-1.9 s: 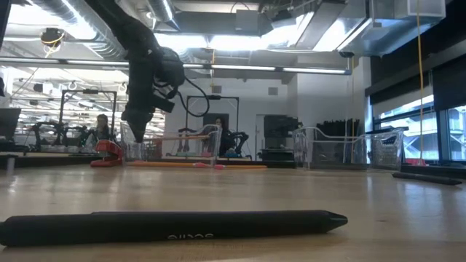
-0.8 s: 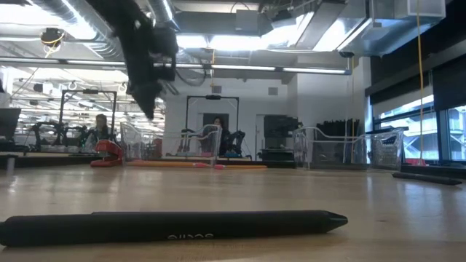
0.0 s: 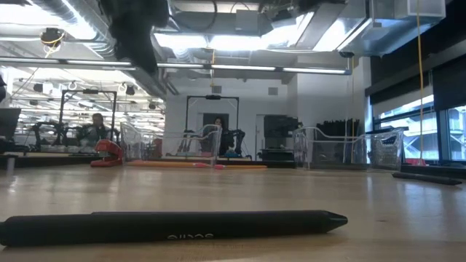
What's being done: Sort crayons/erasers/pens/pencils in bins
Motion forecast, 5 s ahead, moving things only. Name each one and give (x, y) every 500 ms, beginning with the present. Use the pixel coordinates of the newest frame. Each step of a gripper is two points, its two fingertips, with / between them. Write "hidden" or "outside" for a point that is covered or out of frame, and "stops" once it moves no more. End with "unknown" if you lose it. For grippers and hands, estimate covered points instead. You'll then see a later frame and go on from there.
black pen: (427, 178) (427, 178) (427, 178) (427, 178) (427, 178) (427, 178) (422, 176) (409, 169) (397, 162) (376, 137) (354, 107)
robot's left gripper: (153, 74)/(154, 70) (149, 55)/(151, 50) (153, 37)/(152, 30) stops
robot's right gripper: (298, 3)/(299, 10) (353, 52)/(361, 56) (389, 112)/(401, 112) (390, 160)/(403, 159) (394, 173)/(407, 173) (394, 180)/(408, 180) (397, 180)/(403, 180) (396, 180)/(402, 180) (374, 166)/(378, 166) (340, 124)/(343, 125) (323, 88)/(325, 88)

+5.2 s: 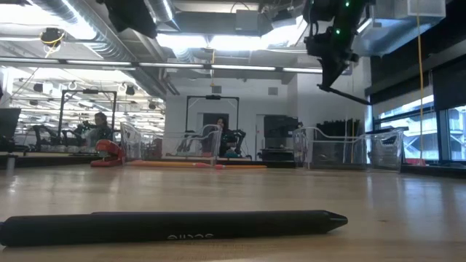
black pen: (344, 95) (342, 128) (340, 141) (341, 167) stops
robot's left gripper: (154, 36)/(153, 30) (158, 41)/(157, 36) (158, 41)/(157, 36) (158, 41)/(157, 36) (154, 37)/(154, 31) (133, 15)/(134, 5) outside outside (131, 37)/(122, 20) (148, 97)/(135, 87) (150, 124)/(136, 117)
robot's right gripper: (324, 88)/(325, 88) (320, 120)/(321, 119) (318, 139)/(319, 138) (318, 139)/(319, 137) (315, 120)/(317, 118) (285, 61)/(284, 66) outside outside outside outside outside

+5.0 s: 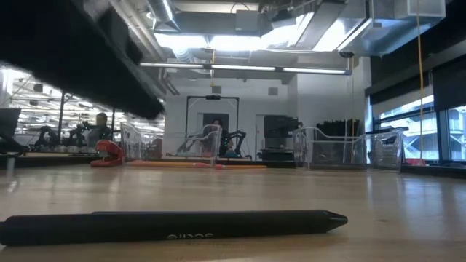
blue crayon: (181, 218) (181, 218) (181, 218) (181, 218) (181, 218) (181, 218) (182, 217) (192, 212) (202, 208) (205, 206) (226, 203)
black pen with white logo: (170, 227) (170, 227) (170, 228) (170, 228) (170, 228) (169, 228) (169, 229) (171, 236) (174, 244) stops
robot's left gripper: (150, 124)/(136, 117) outside outside outside stops
robot's right gripper: outside outside (254, 65)/(237, 86) (206, 162)/(192, 165) (206, 198)/(191, 193) (203, 196)/(192, 193) (205, 214)/(193, 207) (198, 217)/(193, 205) (207, 221)/(201, 210) (211, 220)/(210, 218) (217, 200)/(216, 199)

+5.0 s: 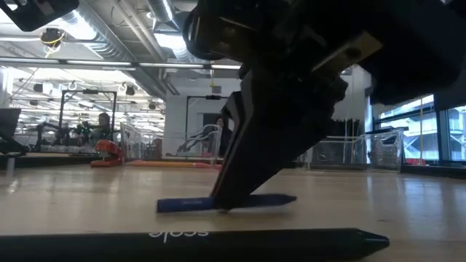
blue crayon: (226, 203) (240, 177) (267, 100) (325, 19) hidden hidden hidden hidden hidden hidden hidden
robot's left gripper: outside outside outside outside (146, 26)/(140, 12) (207, 21)/(205, 12) (208, 22)/(205, 12) (208, 22)/(205, 12) (207, 22)/(204, 11) (177, 2)/outside outside
robot's right gripper: (217, 200)/(216, 199) (232, 180)/(230, 180) (240, 92)/(239, 94) (298, 12)/(296, 15) outside outside outside outside outside outside outside

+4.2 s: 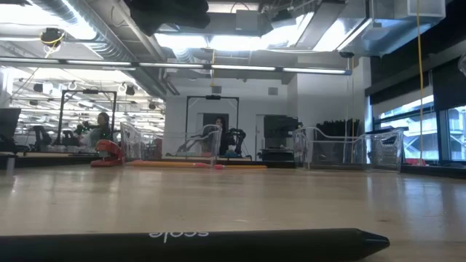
robot's left gripper: (204, 22)/(202, 11) outside outside outside outside outside outside outside outside stops
robot's right gripper: outside outside outside outside (353, 29)/(325, 56) (287, 53)/(279, 79) (304, 43)/(256, 74) (236, 61)/(216, 82) (222, 47)/(204, 80) (237, 209)/(206, 200) (246, 261)/(213, 236)

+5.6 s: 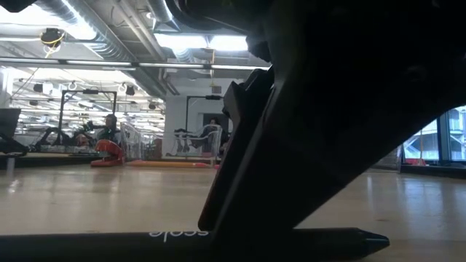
black pen with white logo: (175, 247) (159, 232) (160, 231) (176, 190) (193, 156) (221, 99) (269, 39) (312, 41) (334, 84) (340, 125) (341, 142)
robot's left gripper: outside outside outside outside outside outside outside (207, 2)/outside (218, 37)/(222, 34) (218, 45)/(222, 43) (218, 45)/(222, 43)
robot's right gripper: outside/(215, 254) outside/(219, 260) outside/(217, 257) (228, 223)/(226, 221) (225, 154)/(225, 155) (235, 102)/(234, 104) (277, 39)/(277, 41) (319, 39)/(319, 40) (338, 80)/(338, 79) (341, 127)/(341, 126) (340, 139)/(340, 138)

